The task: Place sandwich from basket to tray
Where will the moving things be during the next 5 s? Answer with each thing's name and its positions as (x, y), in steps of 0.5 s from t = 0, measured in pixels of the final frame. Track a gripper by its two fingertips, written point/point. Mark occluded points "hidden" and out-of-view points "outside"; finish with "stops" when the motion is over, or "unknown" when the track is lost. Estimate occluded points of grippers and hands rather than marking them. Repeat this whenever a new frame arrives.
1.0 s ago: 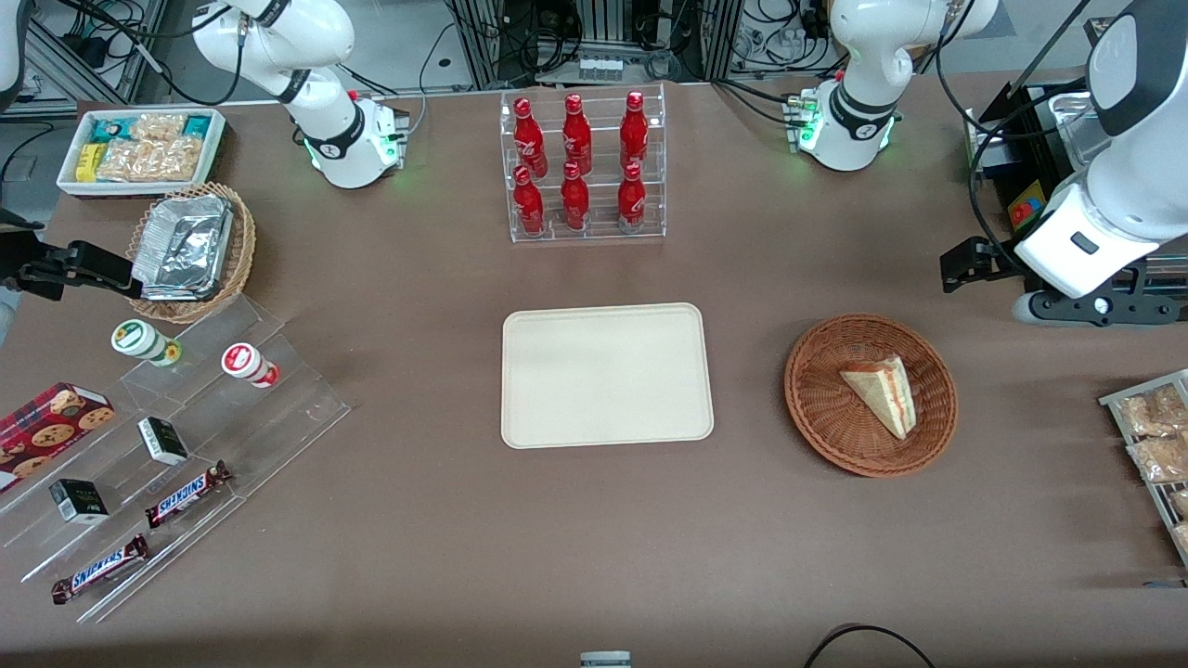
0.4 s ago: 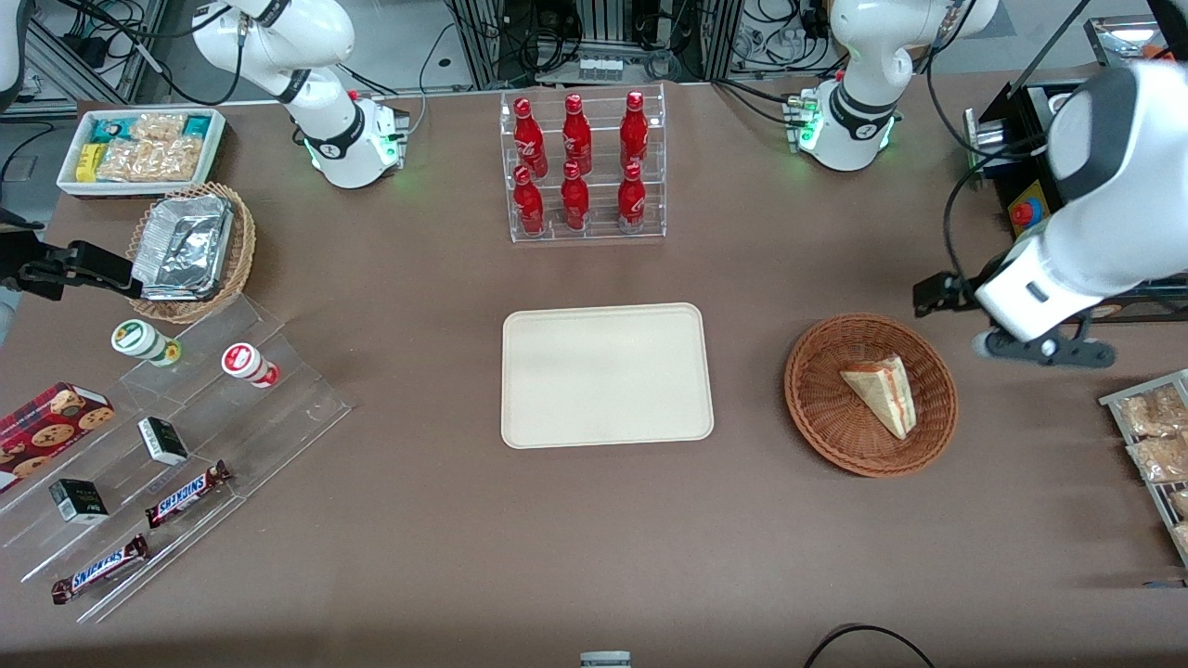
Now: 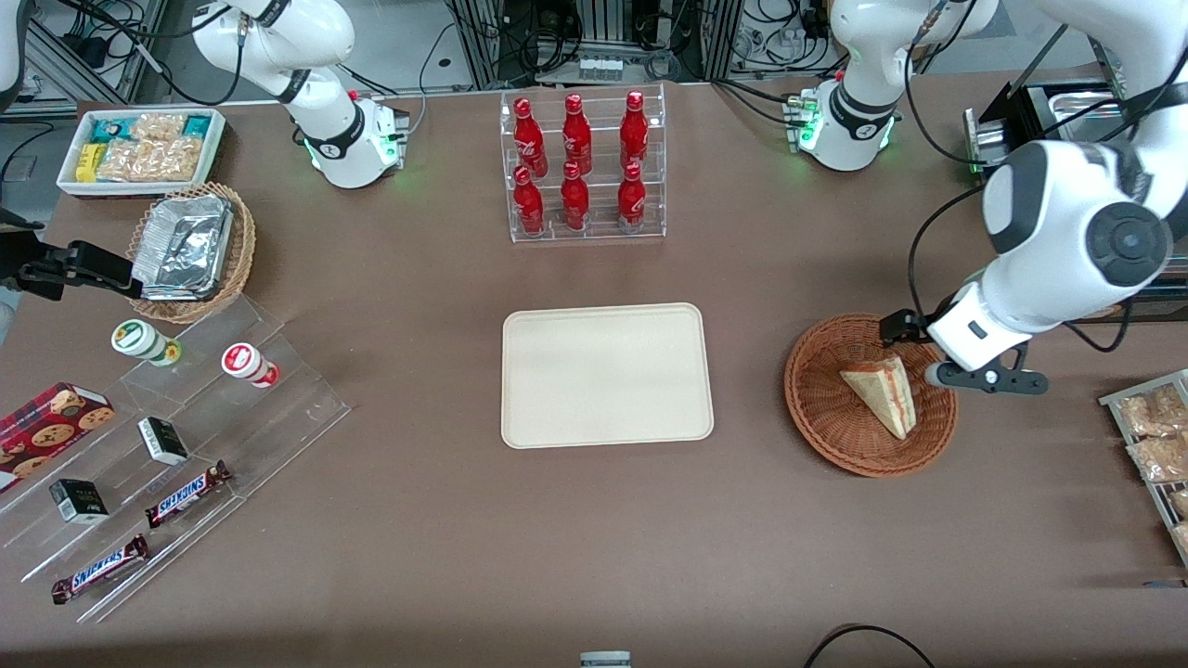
triangular sandwich: (884, 393) (884, 393) (884, 393) (884, 393) (884, 392) (884, 387) (797, 391) (693, 397) (629, 390) (620, 391) (616, 390)
gripper: (887, 343)/(948, 350) (879, 364)/(934, 363) (884, 381)/(923, 352) (874, 390)/(907, 358) (865, 387)/(890, 364) (879, 373)/(890, 365) (809, 357)/(818, 354) (687, 364)/(695, 363) (621, 361)/(629, 359) (610, 364)/(617, 362) (598, 374)/(622, 366)

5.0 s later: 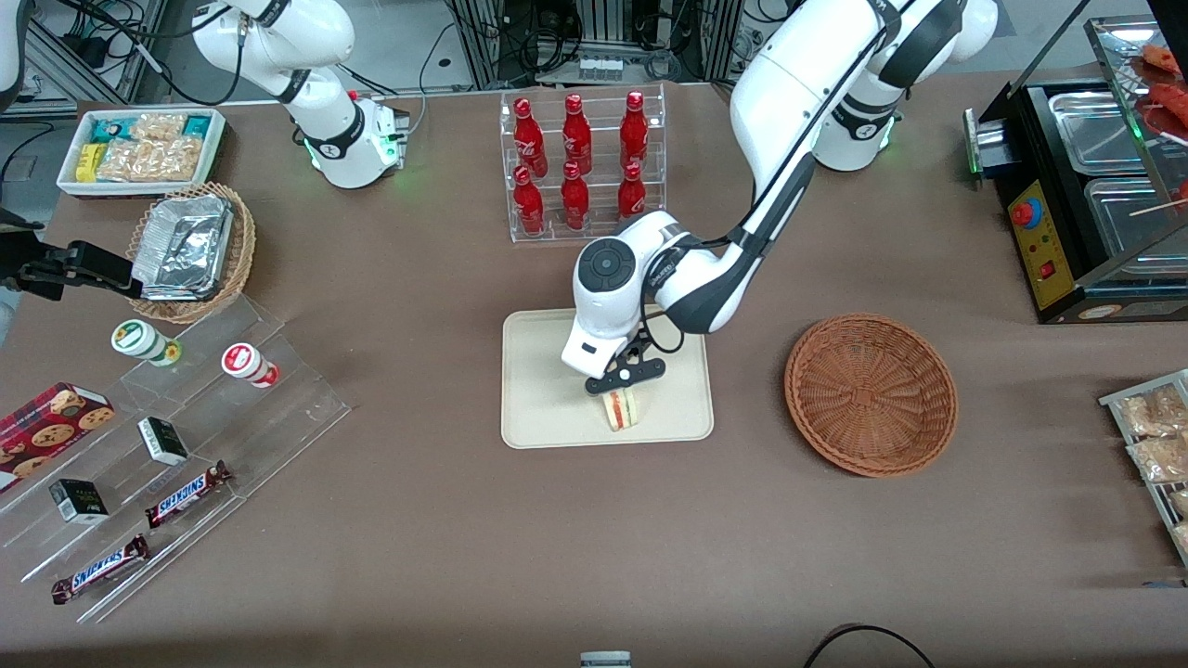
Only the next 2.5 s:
gripper: (600, 371)/(622, 364) (596, 388)/(650, 373) (718, 389)/(779, 377) (851, 371)/(918, 371) (954, 306)/(1027, 316) (959, 286)/(1035, 297)

